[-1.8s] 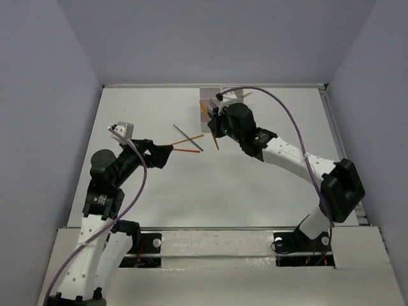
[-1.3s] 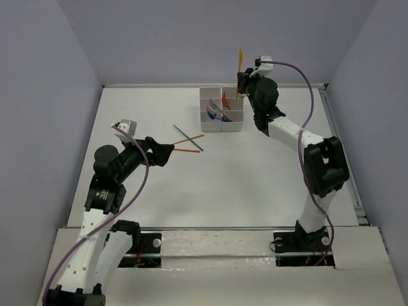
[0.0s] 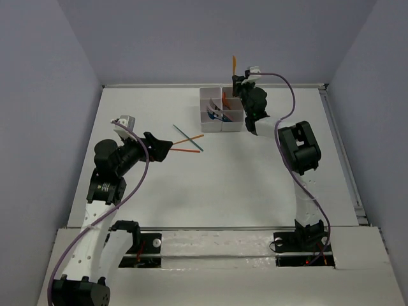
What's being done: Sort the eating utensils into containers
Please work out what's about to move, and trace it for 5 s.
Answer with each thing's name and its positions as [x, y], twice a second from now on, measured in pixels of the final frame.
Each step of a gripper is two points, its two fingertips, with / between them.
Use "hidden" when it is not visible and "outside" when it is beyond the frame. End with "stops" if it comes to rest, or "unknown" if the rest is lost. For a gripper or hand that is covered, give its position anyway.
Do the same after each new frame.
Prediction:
orange plastic knife: [234, 78] [227, 89] [223, 92] stops
teal chopstick: [188, 138] [188, 138] [188, 138] [188, 138] [188, 138] [188, 138] [188, 138] [188, 138] [187, 138] [186, 133] [196, 138]
left gripper: [173, 142]/[149, 132] [172, 141]/[147, 132] [176, 138]/[150, 126] [185, 137]/[164, 122] [197, 134]/[181, 117] [196, 139]/[187, 130] [195, 142]/[187, 135] [194, 142]/[189, 137] [191, 141]/[188, 140] [190, 140]/[187, 140] [199, 146]/[196, 147]
right gripper: [233, 77]/[236, 76] [231, 79]/[240, 76] [228, 106]/[243, 114] [230, 131]/[248, 144] [232, 143]/[250, 155] [234, 146]/[252, 158] [234, 146]/[251, 158] [233, 146]/[251, 158] [234, 146]/[252, 159] [230, 148]/[250, 160] [221, 144]/[245, 153]

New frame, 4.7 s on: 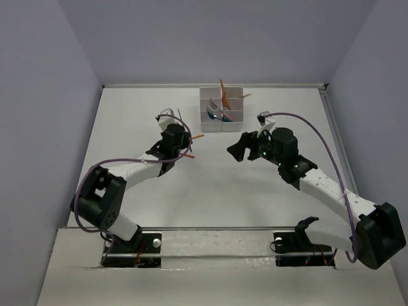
teal chopstick: [185, 130] [203, 143] [210, 147] [212, 149] [213, 120] [209, 75] [212, 71] [209, 87] [205, 98] hidden [201, 99]
left gripper: [190, 140]/[187, 140] [204, 150]/[201, 151] [210, 155]/[208, 157] [213, 158]/[210, 158] [206, 157]/[185, 149] [168, 143]/[144, 142] [168, 147]/[148, 145] [164, 141]/[144, 139] [162, 139]/[141, 136] [155, 137]/[133, 136] [152, 135]/[130, 137]
right gripper: [227, 150]/[249, 160] [217, 140]/[241, 150] [208, 141]/[222, 147] [208, 139]/[216, 141] [209, 114]/[215, 115] [206, 66]/[211, 66] [210, 62]/[214, 62] [206, 73]/[212, 72] [195, 84]/[206, 89] [179, 102]/[191, 115] [169, 132]/[181, 148]

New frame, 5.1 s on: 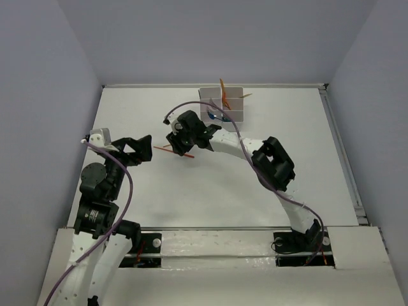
red-orange chopstick: [174, 152] [174, 152] [176, 162] [178, 171] [178, 171] [178, 166] [177, 145] [187, 119] [205, 85] [210, 68] [210, 67]
right gripper: [168, 138]/[179, 155] [167, 142]/[179, 157] [168, 154]/[180, 169] [167, 163]/[180, 177] [164, 163]/[177, 174] [170, 162]/[176, 166] [173, 141]/[178, 144] [185, 116]/[188, 118] [203, 82]/[207, 83] [209, 66]/[213, 67] [209, 65]/[212, 66]

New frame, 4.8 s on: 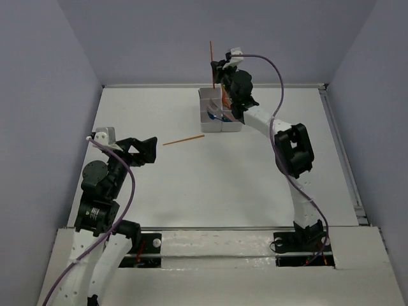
red-orange chopstick: [212, 65] [208, 70] [208, 86] [203, 95] hidden [201, 96] stops
light orange chopstick: [184, 140] [184, 140] [184, 140] [184, 140] [184, 140] [184, 140] [184, 140] [184, 140] [184, 144] [183, 150] [181, 151]
right gripper: [211, 63]/[214, 64] [206, 68]/[210, 69] [204, 76]/[211, 76] [203, 74]/[213, 71] [186, 97]/[198, 102] [170, 122]/[181, 135] [168, 130]/[179, 144] [169, 133]/[181, 146] [174, 139]/[182, 147] [176, 146]/[181, 150] [174, 146]/[178, 149]

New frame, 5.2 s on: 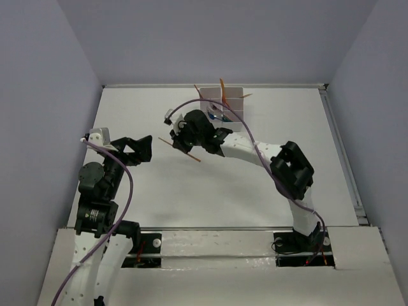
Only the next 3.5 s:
light orange chopstick: [179, 149] [186, 118] [196, 88] [205, 63] [205, 69] [205, 75] [204, 91] [203, 99]
left gripper: [152, 136]/[127, 137] [154, 136]/[130, 136] [157, 136]/[134, 135] [160, 136]/[136, 134] [159, 135]/[136, 133] [159, 134]/[136, 132] [158, 134]/[134, 133] [156, 135]/[132, 134]
right gripper: [173, 145]/[177, 147] [182, 114]/[186, 116] [193, 84]/[197, 85] [203, 59]/[207, 59] [203, 65]/[207, 65] [202, 71]/[206, 71] [201, 79]/[210, 76] [212, 73]/[229, 65]

